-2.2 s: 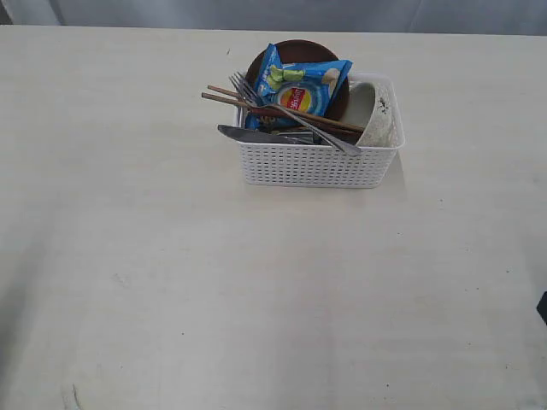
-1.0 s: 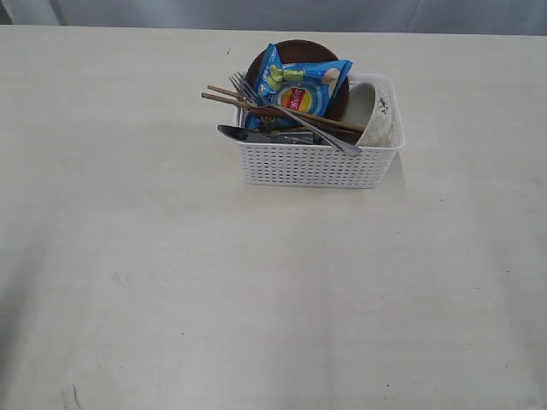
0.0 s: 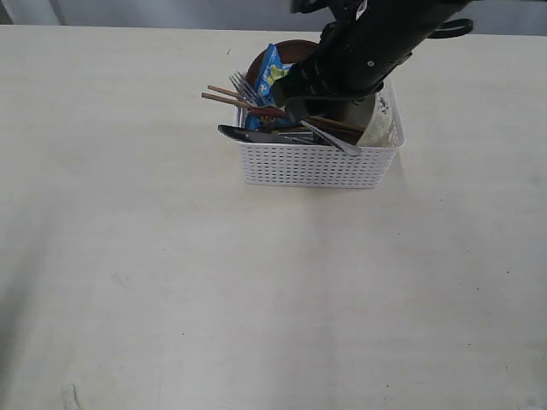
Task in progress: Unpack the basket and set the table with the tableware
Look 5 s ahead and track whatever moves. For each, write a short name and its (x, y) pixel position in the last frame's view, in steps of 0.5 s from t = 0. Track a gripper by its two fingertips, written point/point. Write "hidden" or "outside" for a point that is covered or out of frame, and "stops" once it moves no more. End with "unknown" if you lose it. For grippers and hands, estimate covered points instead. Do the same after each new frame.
silver fork: (292, 116) (292, 116) (290, 116) (290, 108) (284, 61) (229, 134) (186, 205) (184, 226) (188, 245) stops
robot's right gripper: (291, 117)/(327, 104) (277, 117)/(312, 103) (284, 129)/(304, 122) (291, 123)/(294, 122) (281, 65)/(285, 64) (208, 101)/(214, 100) (213, 225)/(218, 225) (190, 244)/(194, 244) (180, 240)/(202, 244) (177, 208)/(210, 213) (178, 119)/(209, 108)

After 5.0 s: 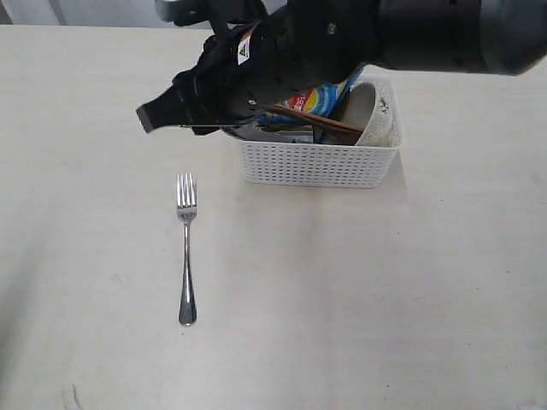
silver table knife: (279, 138) (279, 138) (279, 138) (279, 138) (279, 138) (279, 139) (279, 139) (278, 135) (259, 117) (241, 85) (212, 57)
robot's right gripper: (178, 119)/(209, 108) (209, 143)/(241, 110) (218, 150)/(243, 114) (231, 133)/(241, 119) (211, 123)/(230, 96) (211, 156)/(241, 124) (221, 132)/(238, 114) (225, 126)/(236, 114) (206, 69)/(214, 60) (189, 25)/(198, 16) outside

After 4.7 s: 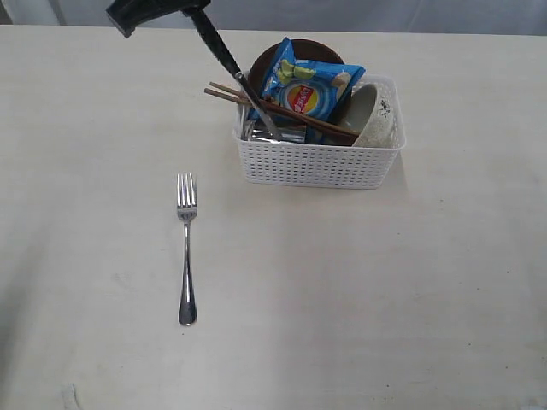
silver table knife: (234, 71) (197, 47) (141, 65) (119, 166) (116, 238) (141, 265) (161, 286) stops
robot's right gripper: (185, 7)/outside outside outside (53, 104)/(68, 100) (90, 163)/(92, 162) (114, 144)/(114, 144) (59, 221)/(99, 203) (124, 292)/(160, 279) (145, 274)/(179, 264) (141, 288)/(174, 278) (137, 286)/(171, 277)

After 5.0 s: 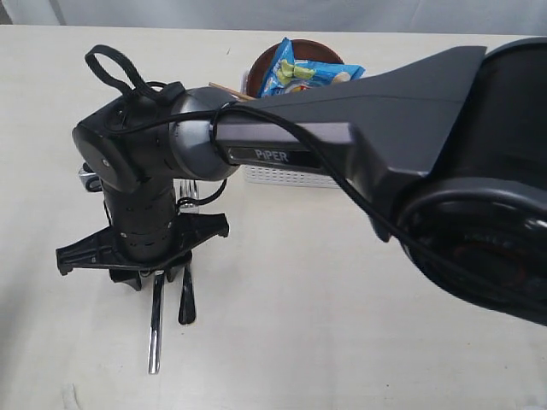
silver table knife: (159, 286) (148, 277) (156, 252) (166, 249) stops
brown wooden spoon: hidden hidden hidden hidden (308, 121) (308, 121) (308, 121) (308, 121) (304, 122) (302, 113) (328, 72)
robot's right gripper: (137, 286)/(171, 277) (149, 279)/(159, 276) (155, 241)/(165, 242) (166, 244)/(177, 244) (155, 242)/(188, 243) (174, 194)/(210, 194) (242, 93)/(275, 80) (252, 115)/(277, 93) (265, 117)/(279, 101) (256, 74)/(262, 66) outside

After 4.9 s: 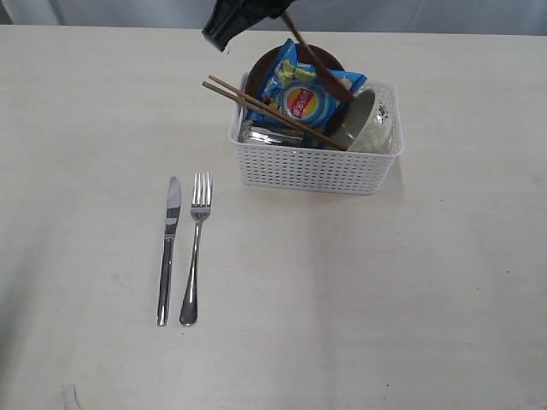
brown wooden spoon: (316, 60) (373, 119) (429, 178) (485, 237) (467, 239) stops
wooden chopstick: (274, 117) (274, 117) (274, 117) (274, 117) (274, 117) (274, 117) (274, 117) (274, 112) (269, 84) (300, 51) (394, 46)
wooden chopstick: (279, 114) (279, 114) (279, 114) (279, 114) (279, 114) (279, 114) (279, 114) (277, 108) (272, 82) (302, 50) (396, 44)
blue chip bag: (304, 97) (304, 97) (304, 97) (304, 97) (304, 97) (304, 97) (304, 97) (305, 98) (308, 105) (310, 109) (310, 109)
white plastic basket: (316, 138) (316, 138) (316, 138) (316, 138) (316, 138) (316, 138) (316, 138) (316, 140) (315, 148) (314, 153) (314, 153)
robot's right gripper: (270, 3)/outside outside (482, 151)/(492, 147) (467, 174)/(477, 172) (446, 164)/(483, 156) (321, 75)/(355, 65) (193, 85)/(228, 65) (205, 106)/(229, 86) (202, 59)/(205, 56) outside outside

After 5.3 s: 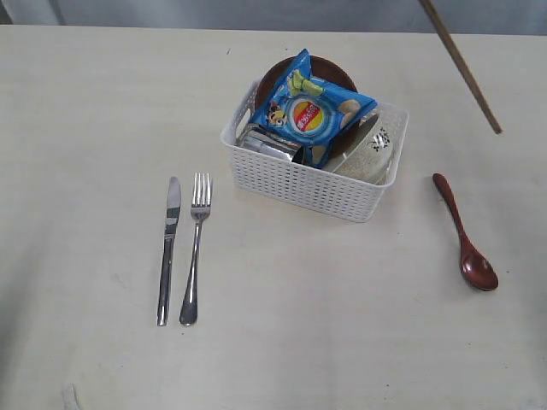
wooden chopstick: (455, 56) (484, 147) (503, 205) (507, 212) (507, 219) (494, 226) (480, 229) stops
wooden chopstick: (456, 55) (486, 146) (505, 204) (508, 211) (509, 219) (501, 224) (506, 223) stops
blue chip bag: (310, 109) (310, 109) (310, 109) (310, 109) (310, 109) (310, 109) (310, 109) (310, 109) (311, 102) (313, 80) (371, 31)
robot's right gripper: outside (467, 114)/(471, 113) (465, 129)/(469, 128) (467, 149)/(471, 149) (465, 154)/(468, 153) (452, 163)/(468, 160) (437, 96)/(466, 91) (354, 46)/(385, 39) (313, 107)/(345, 83) (322, 71)/(322, 70) (416, 13)/(417, 12)

